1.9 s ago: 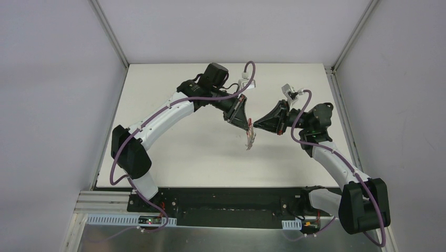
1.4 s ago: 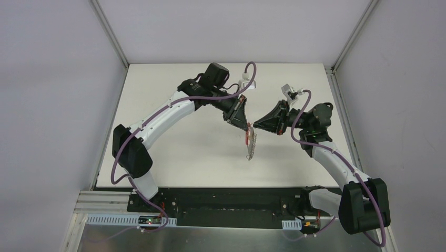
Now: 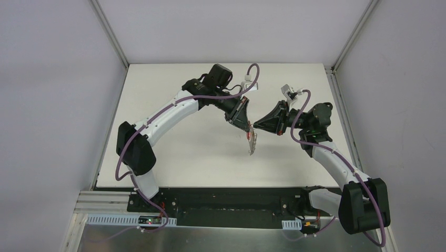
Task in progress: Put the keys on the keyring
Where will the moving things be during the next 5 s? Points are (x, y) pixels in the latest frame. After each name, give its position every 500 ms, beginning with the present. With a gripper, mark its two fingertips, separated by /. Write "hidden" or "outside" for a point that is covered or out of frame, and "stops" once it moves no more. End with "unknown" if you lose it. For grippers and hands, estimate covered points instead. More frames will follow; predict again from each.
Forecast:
metal keyring with red handle: (252, 139) (251, 140) (251, 141) (251, 138) (251, 139) (252, 142) (248, 139) (248, 147) (249, 149) (248, 142) (247, 137)
robot's left gripper: (251, 129)/(251, 130) (251, 130)/(251, 130) (248, 130)/(250, 131) (250, 124)/(252, 127) (253, 127)/(253, 128) (253, 127)/(253, 128) (246, 132)/(246, 132) (247, 133)/(248, 133) (248, 133)/(248, 133) stops
robot's right gripper: (254, 124)/(254, 124) (253, 125)/(253, 124) (253, 125)/(253, 124) (253, 125)/(253, 124) (253, 125)/(253, 125) (254, 125)/(254, 124) (253, 128)/(253, 123) (250, 131)/(250, 127) (248, 132)/(248, 132) (249, 131)/(249, 131) (250, 128)/(250, 128)

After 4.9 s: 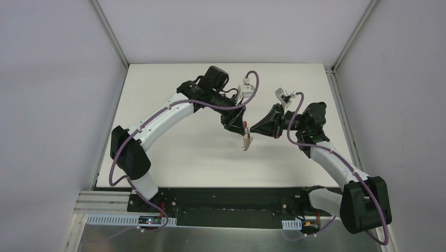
metal keyring with red handle: (247, 136) (248, 137) (253, 144) (257, 139) (255, 140) (254, 140) (252, 141) (251, 136) (253, 122) (250, 117) (239, 125)
key with yellow tag: (247, 137) (248, 138) (250, 140) (253, 142) (251, 142) (248, 142) (242, 141) (244, 133) (248, 121) (239, 125) (227, 143)
robot's left gripper: (245, 126)/(246, 133) (248, 132)/(248, 139) (252, 136)/(252, 139) (252, 138)/(252, 139) (252, 137)/(252, 139) (254, 137)/(254, 138) (249, 136)/(249, 137) (249, 131)/(250, 131) (260, 107)/(261, 107) (241, 119)/(242, 119) (226, 144)/(227, 144)
robot's right gripper: (250, 129)/(250, 129) (251, 128)/(251, 128) (251, 128)/(251, 127) (251, 127)/(251, 127) (252, 127)/(252, 127) (252, 126)/(252, 126) (252, 128)/(252, 128) (253, 127)/(253, 126) (262, 121)/(265, 114) (266, 117)/(271, 110) (268, 116)/(273, 109)

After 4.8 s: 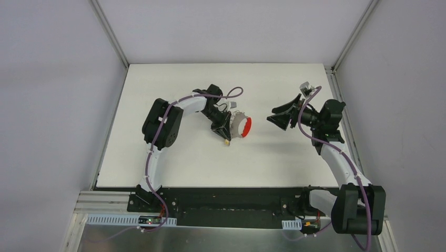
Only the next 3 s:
robot's left gripper: (230, 139)/(231, 139) (221, 148)/(224, 148) (209, 138)/(217, 143) (189, 117)/(201, 126) (155, 104)/(176, 109) (139, 109)/(163, 112) (147, 114)/(170, 118)
robot's right gripper: (267, 117)/(272, 110) (269, 116)/(273, 109) (269, 116)/(274, 108) (270, 111)/(281, 103) (276, 107)/(291, 103) (280, 103)/(295, 100) (280, 105)/(296, 101)

